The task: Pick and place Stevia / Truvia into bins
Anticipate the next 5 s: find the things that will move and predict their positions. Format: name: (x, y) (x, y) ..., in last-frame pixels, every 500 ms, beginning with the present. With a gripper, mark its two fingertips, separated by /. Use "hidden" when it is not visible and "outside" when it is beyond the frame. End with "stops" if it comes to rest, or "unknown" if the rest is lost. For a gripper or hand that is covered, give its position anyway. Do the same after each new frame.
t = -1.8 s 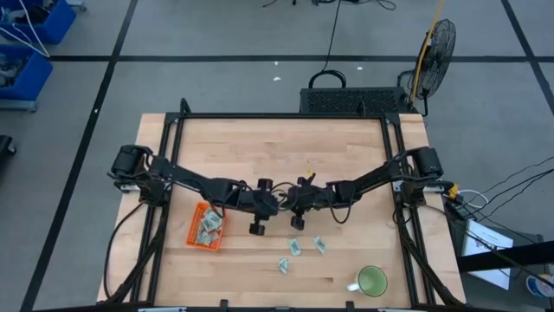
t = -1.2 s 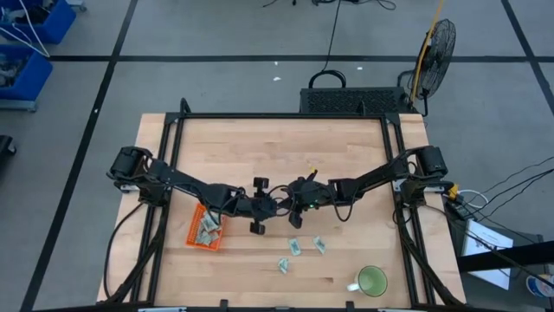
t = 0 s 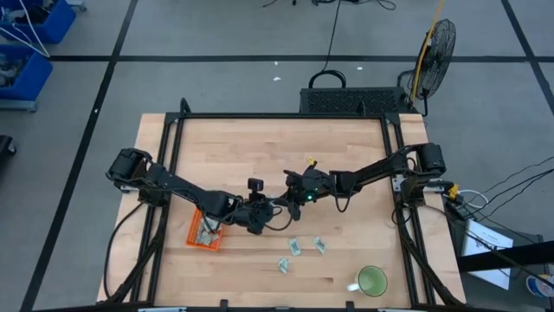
green sweetener packet: (319, 245) (319, 245) (319, 245) (319, 245) (319, 245) (319, 245) (319, 245) (312, 241) (292, 230) (270, 220) (235, 216)
green sweetener packet: (274, 205) (274, 205) (270, 209) (241, 215) (220, 218) hidden hidden (214, 219) stops
robot's left gripper: (271, 199)/(271, 202) (272, 200)/(272, 201) (270, 201)/(270, 202) (217, 216)/(217, 217) (199, 220)/(201, 224) (214, 210)/(216, 217) (239, 195)/(241, 202) (240, 190)/(242, 196) (240, 190)/(242, 197) (234, 168)/(236, 175) (211, 131)/(217, 136)
robot's right gripper: (273, 202)/(273, 202) (273, 202)/(273, 202) (276, 201)/(277, 198) (278, 202)/(279, 198) (278, 203)/(279, 198) (280, 217)/(279, 211) (316, 229)/(317, 223) (318, 243)/(319, 237) (313, 239)/(313, 239) (269, 209)/(269, 209) (230, 206)/(230, 206)

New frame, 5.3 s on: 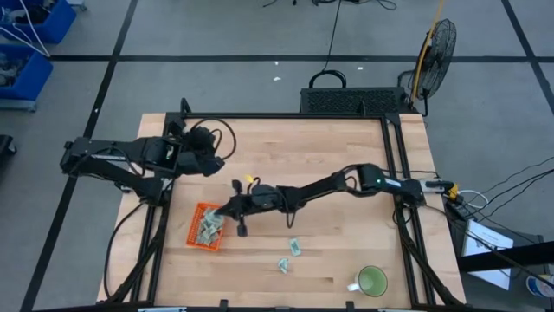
green sweetener packet: (294, 247) (294, 247) (294, 247) (294, 247) (294, 247) (294, 243) (275, 222) (229, 214) (213, 213) stops
robot's left gripper: (209, 130)/(215, 136) (210, 131)/(215, 136) (213, 138)/(218, 144) (213, 141)/(217, 147) (212, 143)/(217, 148) (212, 143)/(217, 148) (213, 143)/(217, 148) (210, 137)/(215, 142) (211, 140)/(216, 146) (211, 141)/(216, 146) (213, 147)/(218, 153)
robot's right gripper: (215, 212)/(215, 212) (213, 210)/(213, 205) (232, 215)/(231, 210) (282, 239)/(280, 233) (294, 249)/(290, 239) (294, 240)/(293, 235) (276, 223)/(276, 222) (232, 217)/(232, 214) (211, 218)/(211, 215) (219, 223)/(218, 217) (273, 254)/(268, 247)

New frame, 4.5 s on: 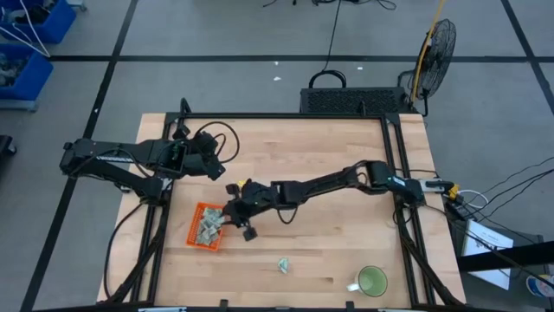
crumpled green sweetener packet: (283, 265) (283, 265) (283, 265) (281, 263) (276, 258) (243, 240) (215, 223) (210, 222) stops
robot's left gripper: (211, 141)/(216, 146) (213, 147)/(218, 153) (218, 148)/(223, 153) (220, 148)/(224, 154) (220, 148)/(224, 154) (218, 142)/(223, 148) (215, 135)/(220, 141) (216, 137)/(220, 143) (203, 139)/(207, 145) (174, 139)/(179, 144) (195, 161)/(196, 168)
robot's right gripper: (219, 223)/(218, 217) (273, 254)/(268, 247) (287, 273)/(282, 265) (283, 265)/(278, 258) (280, 261)/(279, 259) (246, 239)/(246, 239) (212, 225)/(211, 224) (211, 225)/(210, 219) (231, 217)/(228, 209) (285, 196)/(284, 187) (323, 188)/(324, 181)

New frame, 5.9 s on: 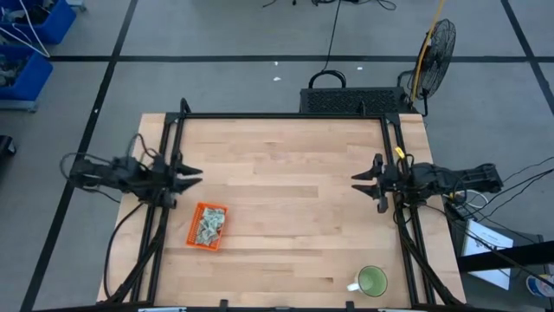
robot's left gripper: (201, 170)/(200, 178) (212, 195)/(210, 203) stops

